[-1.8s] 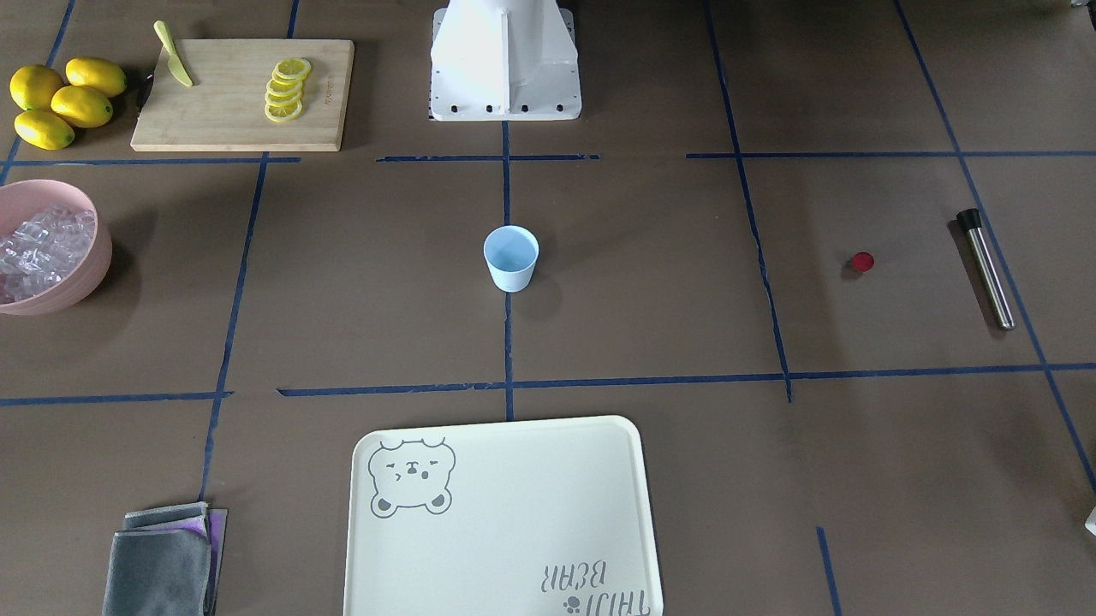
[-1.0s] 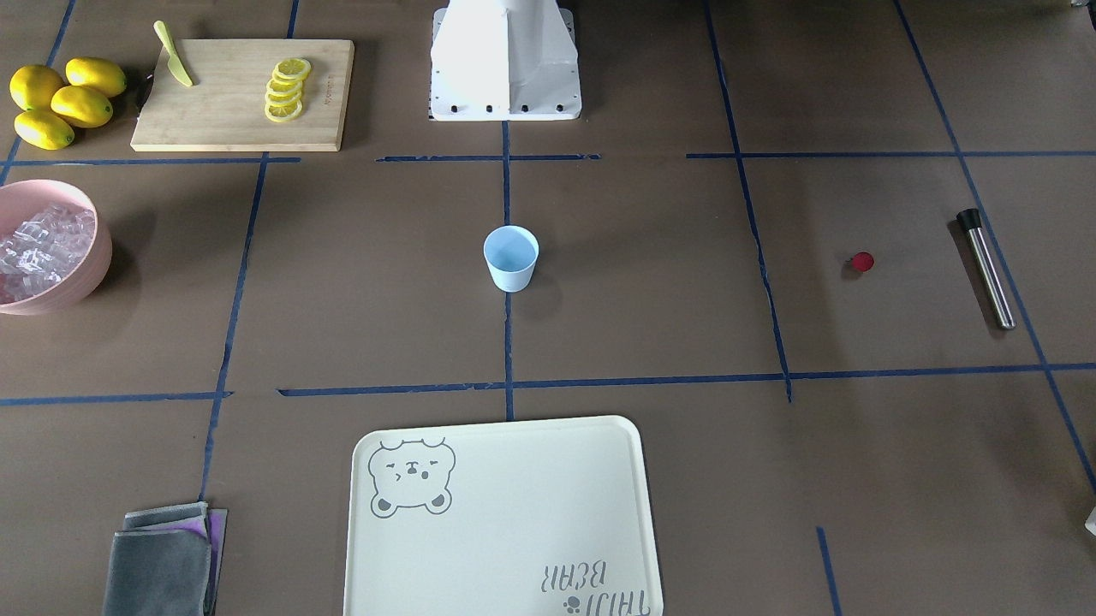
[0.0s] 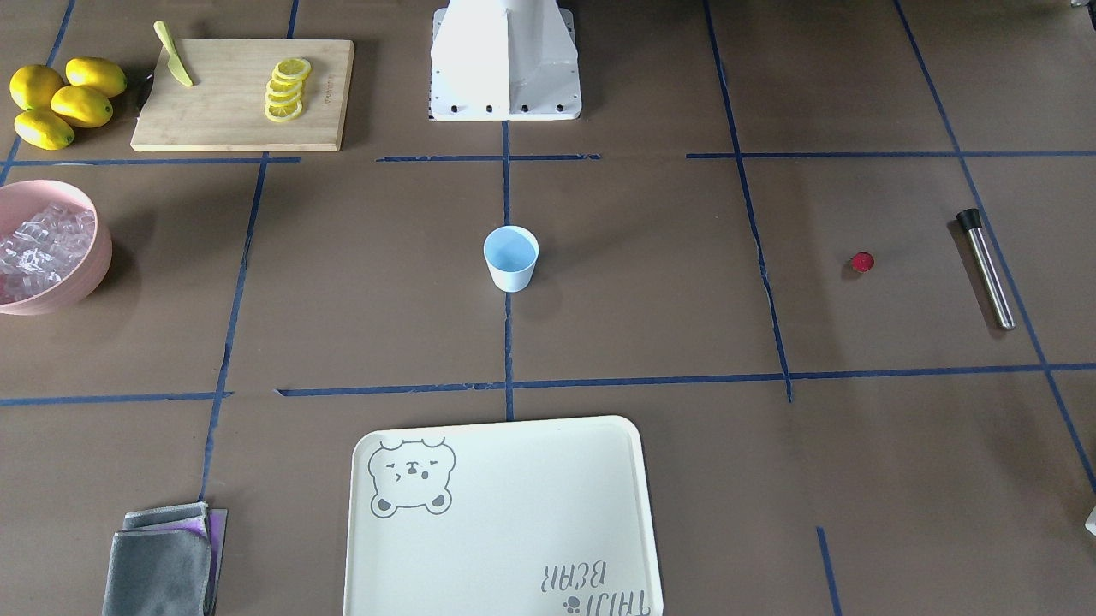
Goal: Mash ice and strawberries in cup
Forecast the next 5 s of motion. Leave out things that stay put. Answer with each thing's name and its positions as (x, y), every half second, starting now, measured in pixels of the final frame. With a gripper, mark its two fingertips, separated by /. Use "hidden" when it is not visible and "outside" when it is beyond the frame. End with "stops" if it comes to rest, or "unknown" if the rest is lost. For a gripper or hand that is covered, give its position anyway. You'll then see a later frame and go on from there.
clear ice cube: (38, 231) (38, 231) (38, 231) (38, 231) (38, 231) (38, 231) (38, 231) (38, 231) (38, 229) (42, 220) (46, 210)
robot's right gripper: outside outside (36, 203)/outside (40, 206)/outside (52, 209)/(2, 207) (54, 218)/(3, 216) (58, 225)/(9, 224) (60, 228)/(13, 227) (55, 228)/(19, 227) (45, 222)/(28, 222) (40, 186)/(23, 186)

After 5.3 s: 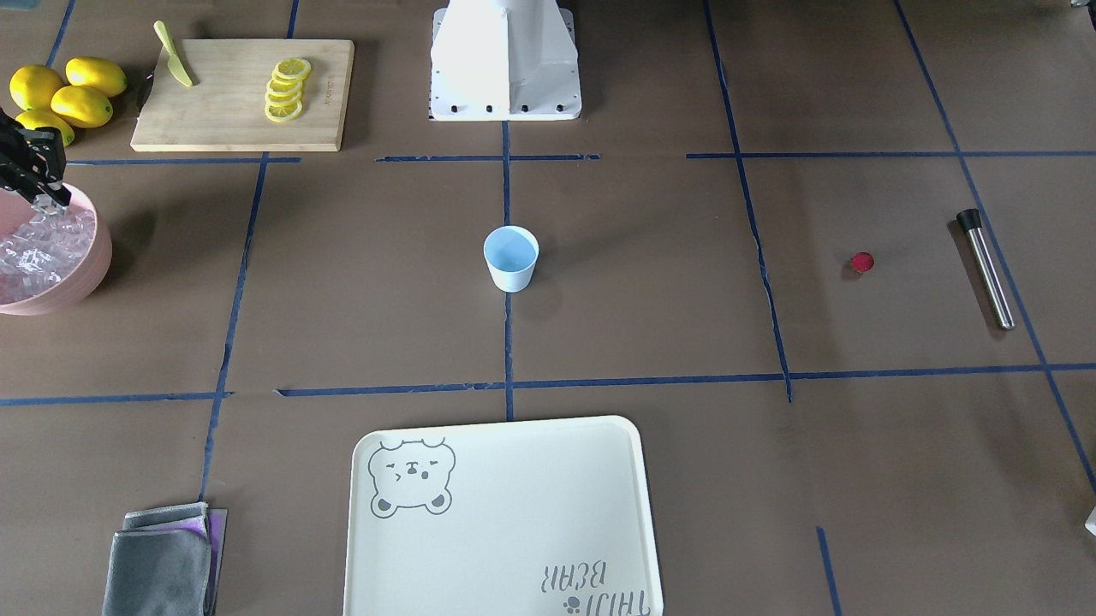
clear ice cube: (48, 204) (202, 240) (394, 239) (460, 244) (485, 252) (509, 260) hidden hidden hidden hidden hidden
robot's right gripper: (67, 200)/(49, 203) (207, 237)/(187, 242) (408, 234)/(389, 238) (534, 231)/(518, 234) (535, 232)/(520, 233) (521, 236)/(505, 237) (522, 233)/(501, 233) (541, 227)/(485, 225) (444, 223)/(374, 221) (266, 222)/(187, 224) (84, 230)/(2, 238)

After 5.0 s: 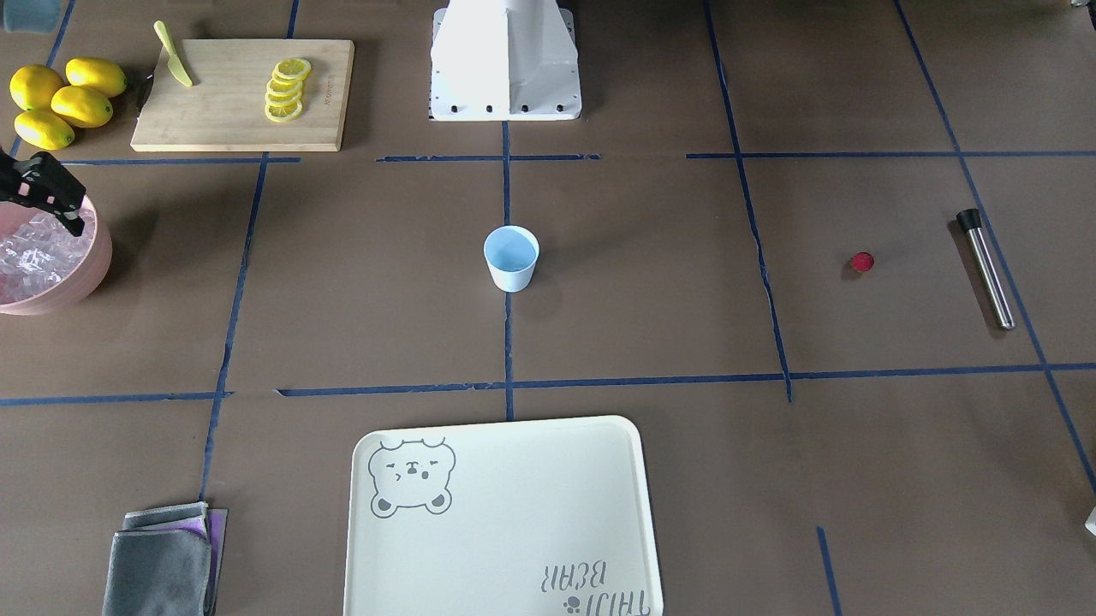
robot's right gripper: (75, 231)/outside (17, 240)/outside (14, 240)/outside (9, 242)/outside (7, 245)/outside (8, 248)/outside (15, 249)/outside (21, 249)/outside (18, 253)/outside (11, 243)/outside (0, 234)/outside

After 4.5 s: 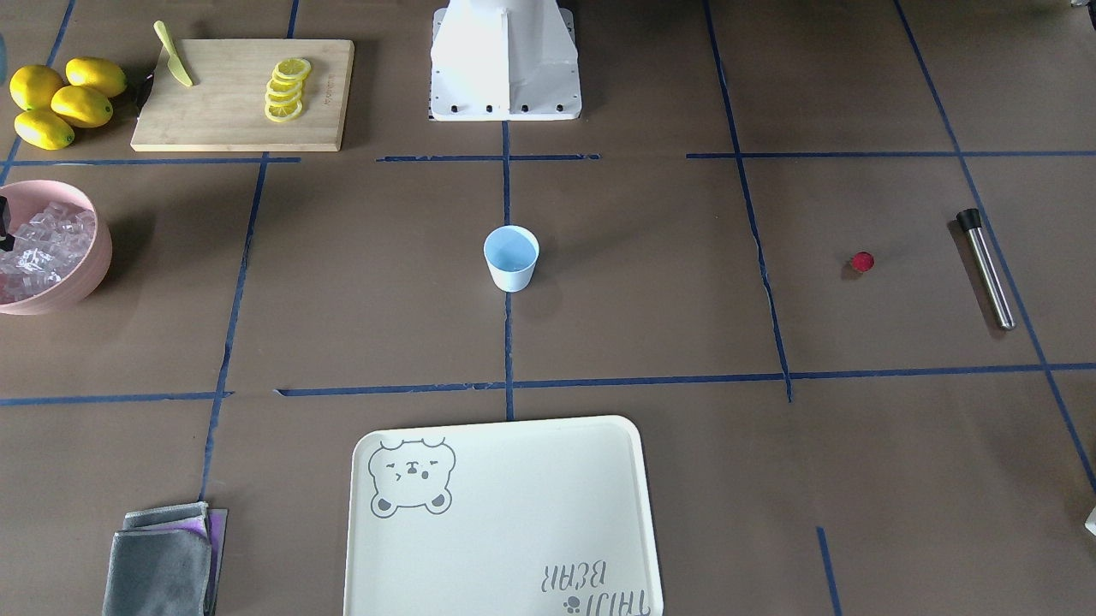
clear ice cube: (3, 253) (20, 259) (89, 260) (272, 249) (455, 238) (497, 235) (505, 234) (512, 233) (509, 265) stops
robot's right gripper: (12, 244)/outside (0, 234)/outside (103, 269)/(85, 272) (337, 269)/(320, 271) (487, 244)/(472, 246) (517, 231)/(503, 234) (518, 238)/(504, 240) (521, 238)/(506, 241) (534, 234)/(494, 241) (539, 223)/(475, 235) (427, 195)/(358, 205)

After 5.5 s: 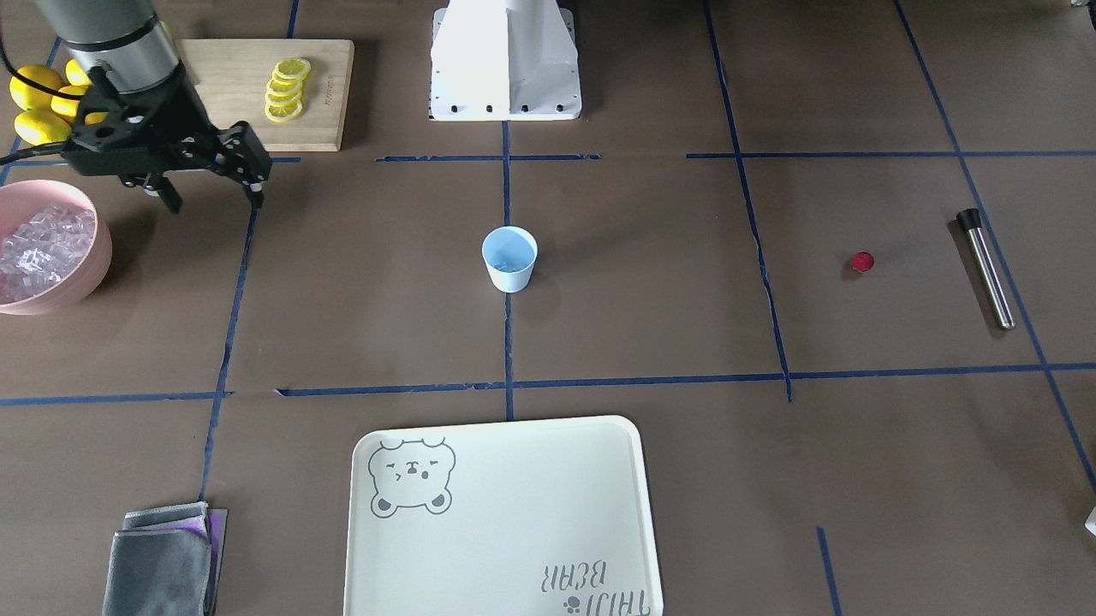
clear ice cube: (39, 260) (39, 260) (39, 260) (39, 260) (39, 260) (39, 260) (39, 260) (39, 260) (39, 260) (43, 260) (140, 258)
robot's right gripper: (261, 206)/(186, 209) (117, 213)/(42, 223) (52, 231)/outside (42, 242)/outside (40, 246)/outside (54, 245)/(2, 256) (62, 252)/(15, 263) (61, 255)/(16, 265) (59, 256)/(25, 264) (55, 253)/(39, 257) (72, 232)/(56, 237)

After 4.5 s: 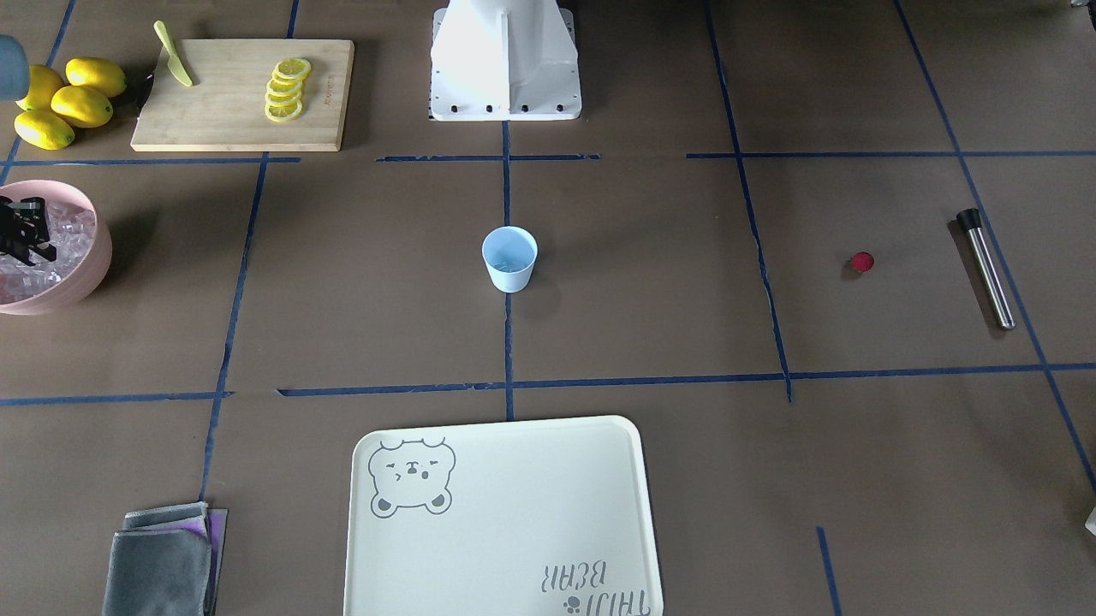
clear ice cube: (39, 260) (136, 258) (232, 256) (332, 250) (432, 243) (509, 243) (510, 264) stops
robot's left gripper: outside outside outside outside outside outside outside outside (1091, 225)/(1033, 219) (986, 235)/(934, 236) (909, 238)/(858, 243)
robot's right gripper: (55, 254)/(39, 258) (71, 232)/(54, 237) (211, 254)/(194, 259) (421, 251)/(405, 253) (505, 245)/(490, 247) (519, 241)/(504, 243) (539, 236)/(495, 243) (533, 234)/(467, 242) (423, 263)/(347, 273) (243, 289)/(158, 308) (115, 288)/(24, 312)

